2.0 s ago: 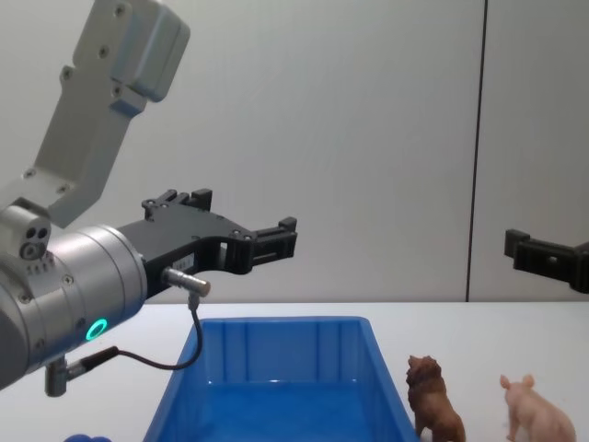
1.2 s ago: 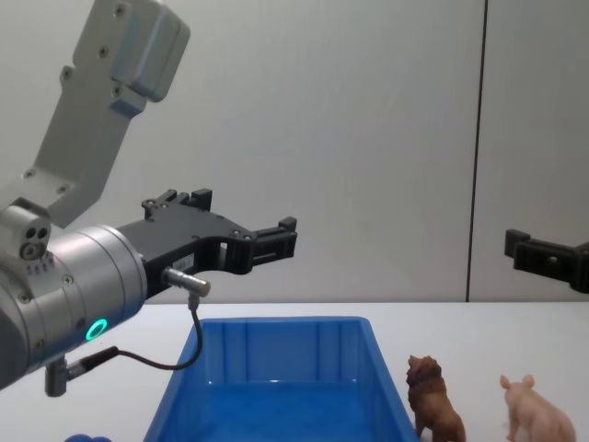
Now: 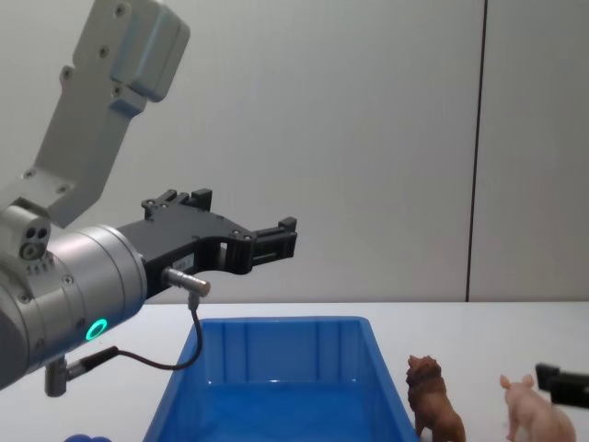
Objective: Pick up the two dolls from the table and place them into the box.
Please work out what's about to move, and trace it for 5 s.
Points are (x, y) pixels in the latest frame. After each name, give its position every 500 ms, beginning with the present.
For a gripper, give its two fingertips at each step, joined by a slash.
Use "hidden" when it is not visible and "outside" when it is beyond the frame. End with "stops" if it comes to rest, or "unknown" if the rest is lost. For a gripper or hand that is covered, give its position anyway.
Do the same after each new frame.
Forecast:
pink toy pig: (537, 413) (537, 413) (529, 398) (521, 383) (477, 318) (400, 300) (311, 376) (256, 436) stops
right gripper: (541, 376)/(587, 355) (514, 427)/(587, 402) (513, 415)/(573, 397) (512, 403)/(558, 391) (472, 338)/(514, 325) (393, 302)/(433, 288) (323, 319)/(373, 302) (327, 326)/(396, 305) (386, 342)/(457, 320) (426, 391)/(499, 368) (429, 429)/(493, 408)

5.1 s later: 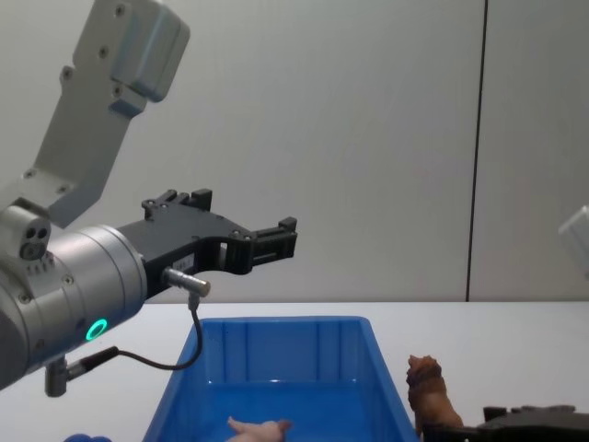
brown toy lion: (433, 404) (440, 403) (432, 328) (405, 324) (366, 367) (326, 409) (318, 418) stops
left gripper: (203, 196)/(289, 225) (203, 196)/(289, 225) (203, 196)/(289, 225) (203, 196)/(289, 225) (203, 196)/(289, 225) (203, 196)/(289, 225) (200, 197)/(285, 226) (168, 211)/(255, 242) (92, 262)/(185, 294) (68, 313)/(159, 346) (44, 365)/(134, 398)
right gripper: (428, 436)/(490, 416) (443, 423)/(473, 412) (435, 336)/(461, 327) (410, 301)/(443, 292) (373, 299)/(422, 288) (337, 298)/(402, 285) (392, 299)/(459, 284) (422, 300)/(489, 284) (432, 301)/(498, 285) stops

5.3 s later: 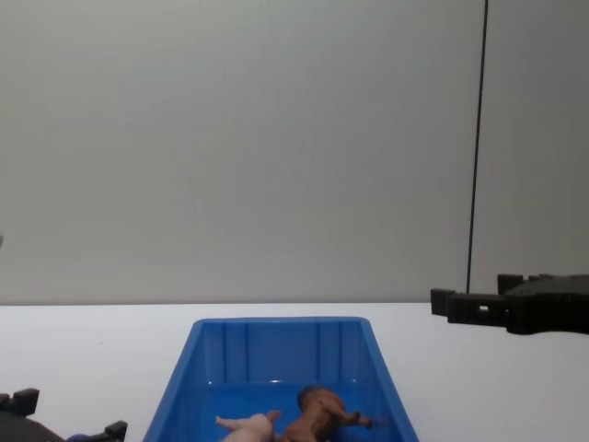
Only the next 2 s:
bumpy blue toy: (87, 440) (87, 440) (83, 439) (98, 402) (142, 313)
left gripper: (29, 396)/(119, 429) (34, 417)/(120, 440) (53, 425)/(112, 440) (80, 394)/(125, 407) (123, 305)/(167, 320)

